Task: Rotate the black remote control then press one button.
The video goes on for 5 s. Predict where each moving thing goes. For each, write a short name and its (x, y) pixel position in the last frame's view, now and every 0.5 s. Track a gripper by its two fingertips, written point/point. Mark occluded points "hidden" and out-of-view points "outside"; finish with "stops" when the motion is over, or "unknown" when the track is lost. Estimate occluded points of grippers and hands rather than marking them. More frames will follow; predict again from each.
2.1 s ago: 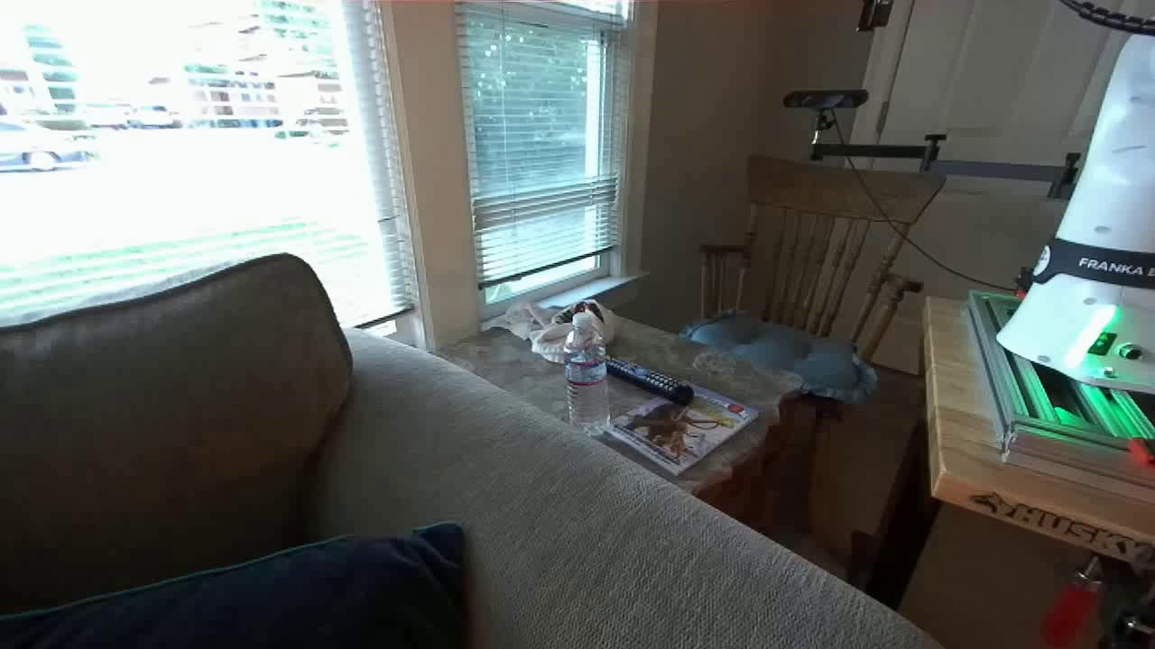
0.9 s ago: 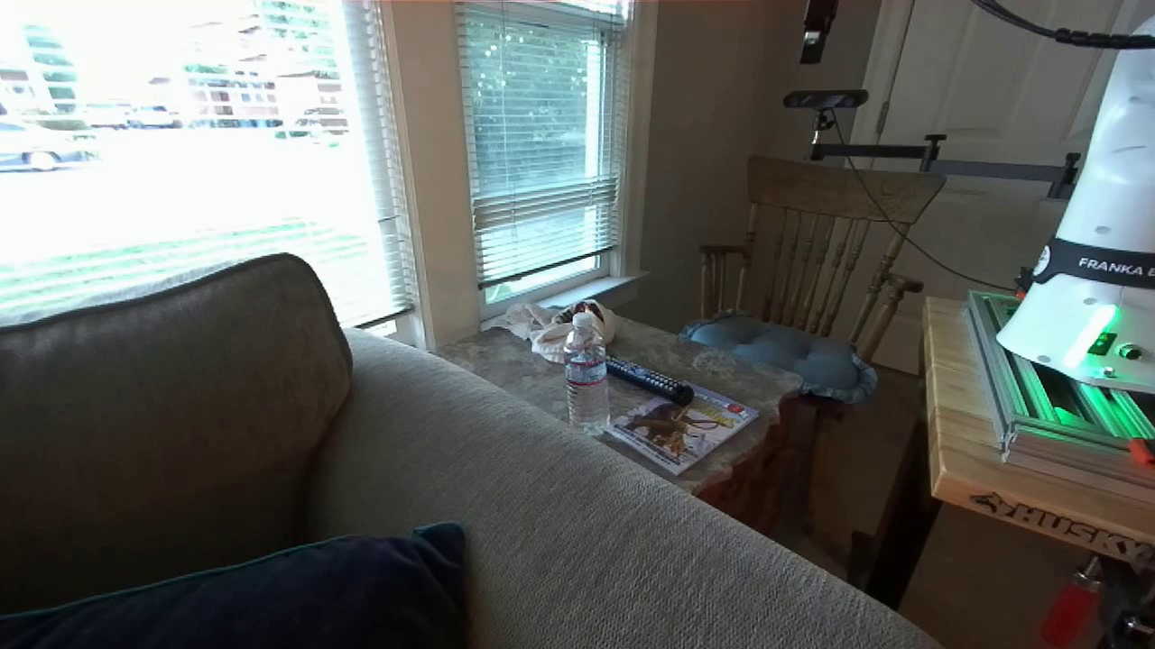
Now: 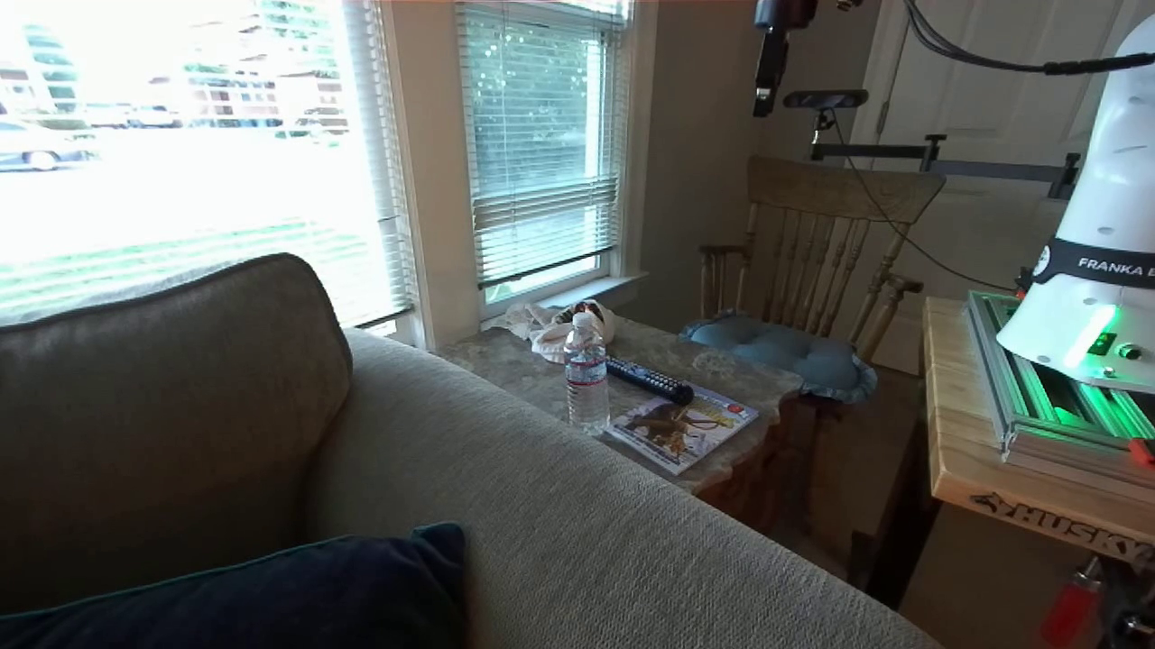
gripper: (763, 112)/(756, 117) (717, 173)/(712, 184) (700, 231)/(698, 251) (699, 230)/(697, 250) (688, 282)/(685, 301) (679, 296)/(675, 316) (672, 323)/(661, 342) (647, 347)/(629, 360) (637, 357)/(618, 369) stops

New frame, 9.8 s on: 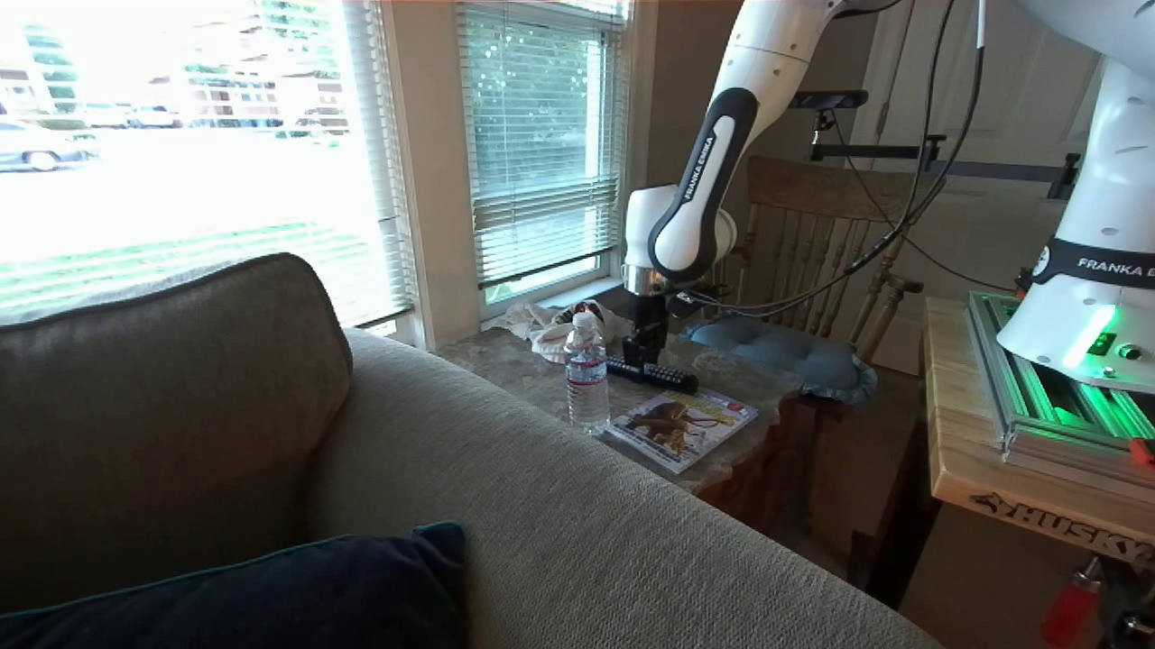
black remote control: (648, 373) (653, 370) (652, 365) (641, 358) (629, 351) (624, 348) (624, 347) (637, 360) (636, 367) (629, 367) (624, 366)
gripper: (650, 372)/(638, 382) (662, 368)/(647, 377) (664, 369)/(649, 377) (659, 368)/(638, 373) (640, 360)/(616, 358) (635, 353)/(611, 349) (632, 351)/(608, 345) (650, 363)/(628, 356) (648, 377)/(628, 371) (626, 375)/(609, 366) (627, 370)/(600, 353)

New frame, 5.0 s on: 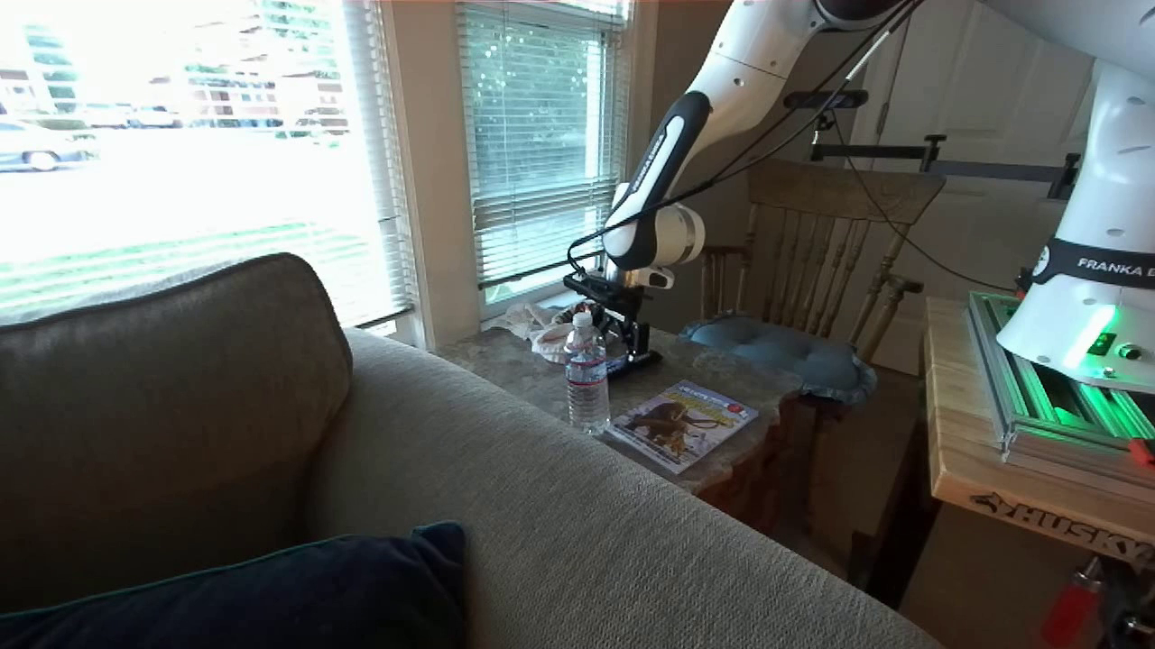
gripper: (627, 370)/(600, 353) (637, 357)/(601, 343) (646, 326)/(602, 317) (649, 324)/(604, 318) (647, 321)/(604, 321) (647, 315)/(604, 317) (644, 314)/(604, 318) (637, 320)/(605, 330) (624, 333)/(611, 339) (611, 342)/(610, 342) (606, 354)/(606, 354)

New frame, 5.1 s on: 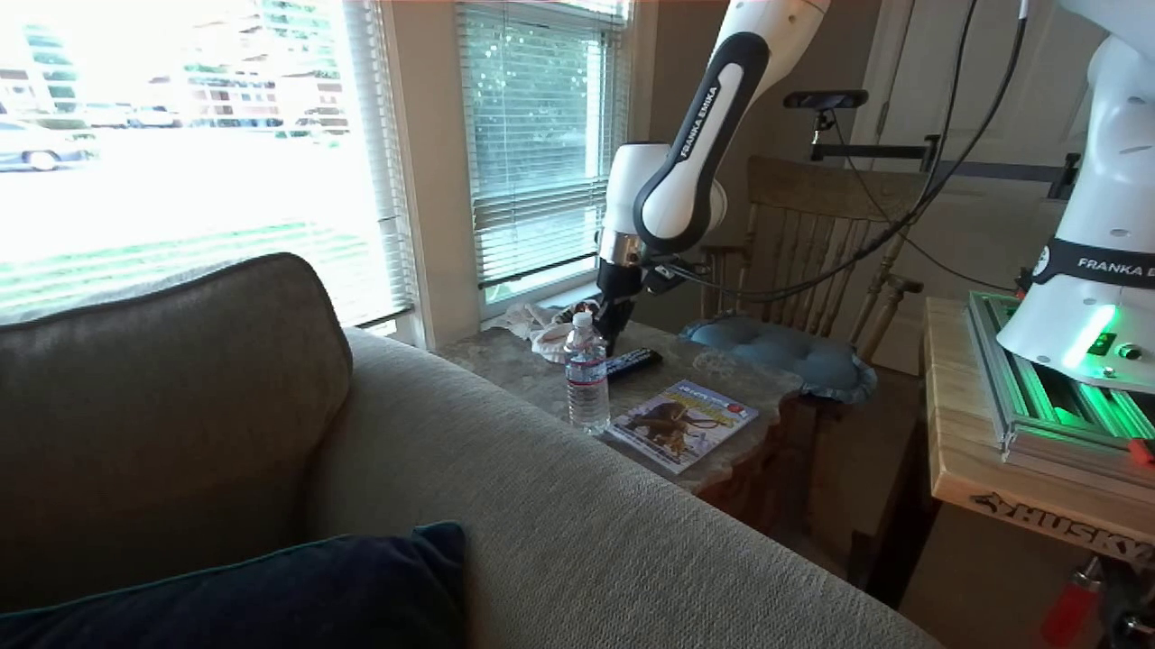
gripper: (605, 355)/(605, 355) (599, 362)/(599, 362) (595, 367)/(595, 367) (593, 372)/(593, 372) (591, 377)/(591, 377) (588, 378)/(588, 379) stops

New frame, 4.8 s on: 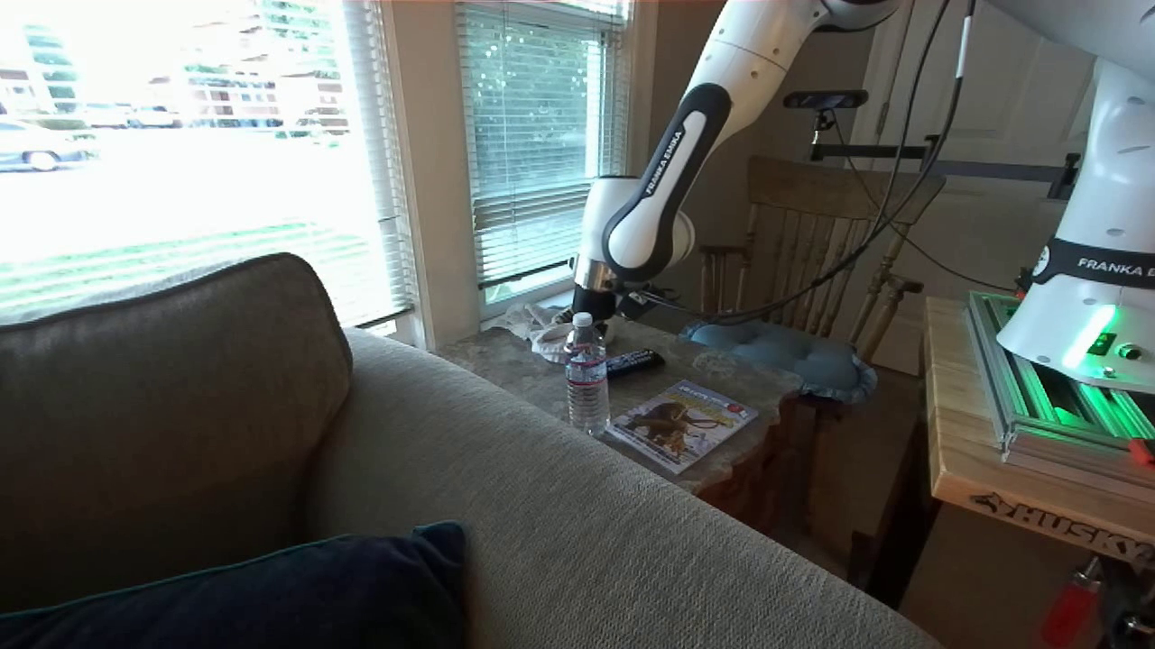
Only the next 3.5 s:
gripper: (580, 376)/(580, 376) (579, 376)/(579, 376) (579, 375)/(579, 375) (585, 355)/(585, 355) (601, 314)/(598, 315) (631, 277)/(616, 283) (654, 258)/(632, 266) (662, 256)/(639, 263)

